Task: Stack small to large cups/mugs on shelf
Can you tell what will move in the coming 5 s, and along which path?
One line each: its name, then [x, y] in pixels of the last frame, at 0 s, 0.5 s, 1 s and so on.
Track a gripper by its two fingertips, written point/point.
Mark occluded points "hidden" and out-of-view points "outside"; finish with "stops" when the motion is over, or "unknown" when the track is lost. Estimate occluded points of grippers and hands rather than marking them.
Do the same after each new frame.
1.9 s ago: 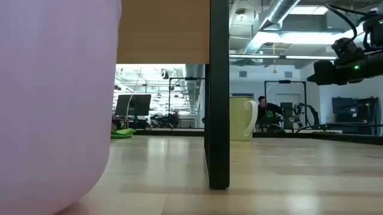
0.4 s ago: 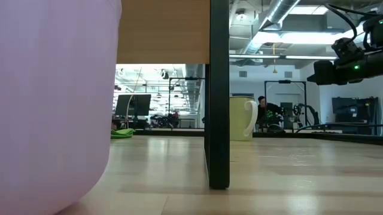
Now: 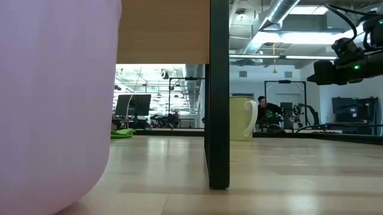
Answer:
robot's right gripper: [307, 79]/[311, 79] [307, 79]/[311, 79] [307, 79]/[311, 79] [307, 79]/[311, 79] [307, 79]/[311, 79] [307, 79]/[311, 79] [307, 79]/[311, 79] [307, 79]/[311, 80] [307, 60]/[310, 61] [309, 48]/[312, 50] [309, 49]/[312, 52]

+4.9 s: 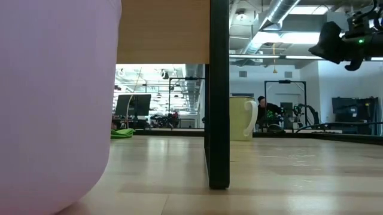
robot's right gripper: [308, 50]/[312, 52] [309, 49]/[312, 52] [308, 51]/[312, 54] [311, 52]/[315, 55] [312, 62]/[316, 64] [309, 64]/[313, 65] [309, 63]/[313, 64] [308, 60]/[313, 61] [302, 17]/[301, 20] [297, 23]/[297, 27] [273, 30]/[274, 33]

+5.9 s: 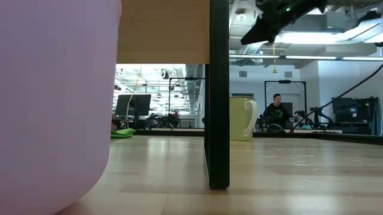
robot's right gripper: [240, 42]/[241, 44] [234, 60]/[236, 61] [239, 81]/[239, 81] [238, 93]/[238, 93] [238, 95]/[239, 95] [241, 97]/[242, 97] [242, 97]/[242, 97] [240, 96]/[242, 97] [239, 96]/[242, 97] [240, 97]/[246, 98] [244, 104]/[250, 104]

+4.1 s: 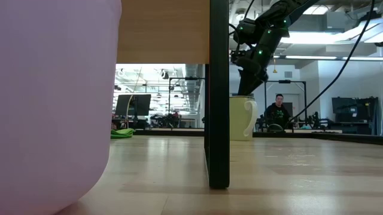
robot's right gripper: [239, 96]/[243, 97] [242, 99]/[248, 100] [244, 104]/[250, 104] [243, 103]/[249, 104] [240, 101]/[246, 102] [241, 102]/[248, 104] [242, 103]/[249, 104] [243, 103]/[248, 103] stops

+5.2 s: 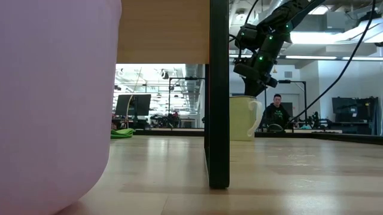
light green mug with white handle: [240, 118] [236, 118] [235, 118] [233, 113] [227, 101] [216, 79] [205, 58] [177, 51] [147, 69] [146, 72] [154, 84]
robot's right gripper: [244, 103]/[246, 103] [241, 109]/[242, 109] [240, 109]/[241, 109] [236, 101]/[237, 101] [229, 85]/[230, 85] [225, 61]/[225, 61] [216, 41]/[217, 41] [193, 36]/[194, 37] [161, 52]/[162, 53] [163, 58]/[164, 59] [170, 69]/[171, 69]

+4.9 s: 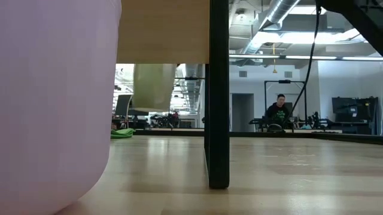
light green mug with white handle: [154, 82] [154, 90] [146, 111] [144, 111] [142, 112] [140, 112] [138, 112] stops
robot's right gripper: [170, 68]/[171, 69] [171, 77]/[172, 77] [165, 99]/[166, 99] [161, 97]/[164, 99] [161, 97]/[164, 98] [159, 96]/[162, 98] [153, 93]/[161, 97] [147, 91]/[166, 100] [142, 74]/[161, 86] [161, 19]/[176, 32] outside

